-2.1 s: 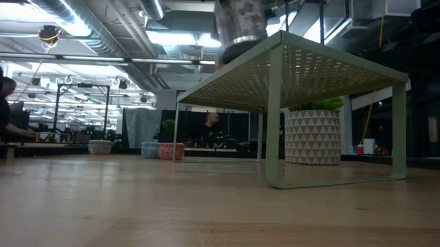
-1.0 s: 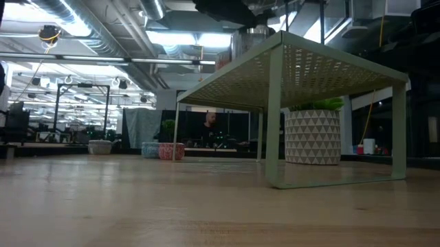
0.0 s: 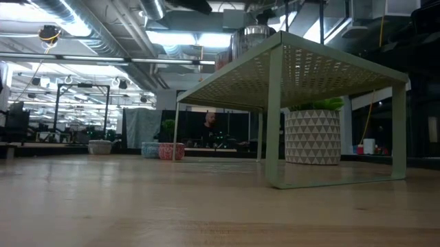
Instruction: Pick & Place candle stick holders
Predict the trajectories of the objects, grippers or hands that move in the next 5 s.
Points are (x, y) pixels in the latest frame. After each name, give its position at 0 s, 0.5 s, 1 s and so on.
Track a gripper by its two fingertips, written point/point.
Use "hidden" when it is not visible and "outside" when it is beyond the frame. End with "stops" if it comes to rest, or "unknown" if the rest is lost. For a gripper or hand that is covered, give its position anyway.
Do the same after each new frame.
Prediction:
robot's left gripper: (209, 12)/(207, 9) (223, 31)/(223, 30) (235, 50)/(236, 49) (239, 51)/(239, 50) (209, 27)/(208, 26) (175, 23)/(175, 23) (158, 61)/(157, 60) (147, 78)/(147, 77) (145, 81)/(144, 80) (146, 79)/(146, 78) (150, 82)/(152, 81)

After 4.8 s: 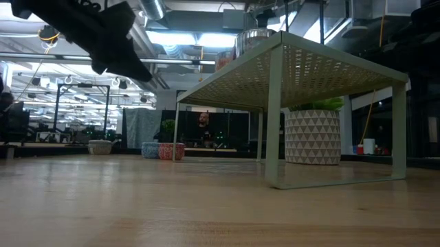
robot's left gripper: (149, 79)/(151, 78) (151, 85)/(153, 85) (159, 75)/(161, 74) (163, 70)/(164, 69) (163, 69)/(164, 68) (165, 68)/(166, 66) (163, 74)/(167, 68) (148, 101)/(153, 100) (142, 120)/(145, 123) (157, 120)/(156, 124) (157, 136)/(152, 138)

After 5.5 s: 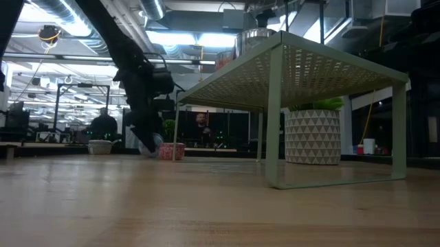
blue patterned candle tin: (151, 145) (152, 133) (152, 121) (170, 82) (193, 39) (242, 20) (248, 25) (254, 34) (256, 36) (257, 38) (258, 40)
robot's left gripper: (158, 150)/(153, 151) (157, 148)/(155, 150) (154, 131)/(152, 132) (175, 80)/(170, 84) (203, 39)/(195, 47) (251, 14)/(244, 30) (259, 20)/(250, 38) (265, 31)/(255, 50) (270, 18)/(260, 36) outside (211, 4)/outside

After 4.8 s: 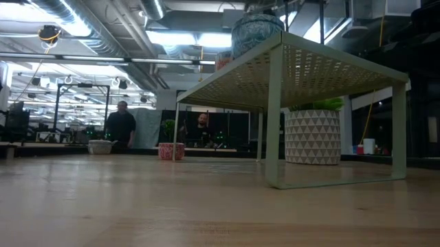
red patterned candle tin: (171, 151) (171, 151) (171, 151) (171, 151) (171, 151) (171, 151) (171, 151) (171, 150) (167, 149) (160, 151) (160, 151)
robot's left gripper: outside (177, 38)/(170, 36) (168, 48)/(168, 51) (156, 67)/(158, 68) (147, 105)/(151, 109) (166, 130)/(166, 134) (167, 129)/(171, 130) (172, 139)/(176, 140) (176, 143)/(180, 144) (178, 139)/(181, 140) (167, 130)/(169, 132)

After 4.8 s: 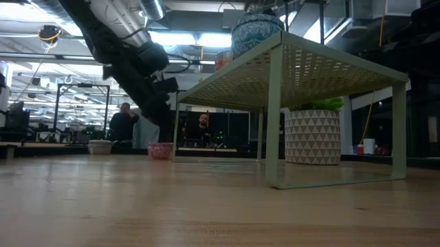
red patterned candle tin: (160, 151) (160, 151) (159, 148) (160, 146) (161, 141) (164, 105) (173, 59) (184, 45) (196, 51) (208, 57) (217, 61)
robot's left gripper: (175, 133)/(178, 134) (164, 137)/(167, 139) (162, 146)/(164, 148) (162, 147)/(166, 149) (164, 145)/(166, 146) (170, 104)/(171, 105) (177, 56)/(174, 59) (184, 12)/(176, 22) (206, 33)/(197, 49) (214, 44)/(206, 60) (223, 52)/(215, 69)

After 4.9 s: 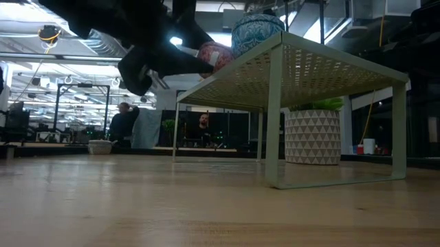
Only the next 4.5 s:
robot's left gripper: (220, 52)/(212, 68) (227, 49)/(219, 67) (230, 40)/(222, 52) (214, 4)/(210, 6) (169, 45)/(171, 48) (135, 67)/(146, 73) (120, 104)/(132, 110) (105, 123)/(114, 131) (104, 135)/(113, 142) (114, 131)/(124, 139)

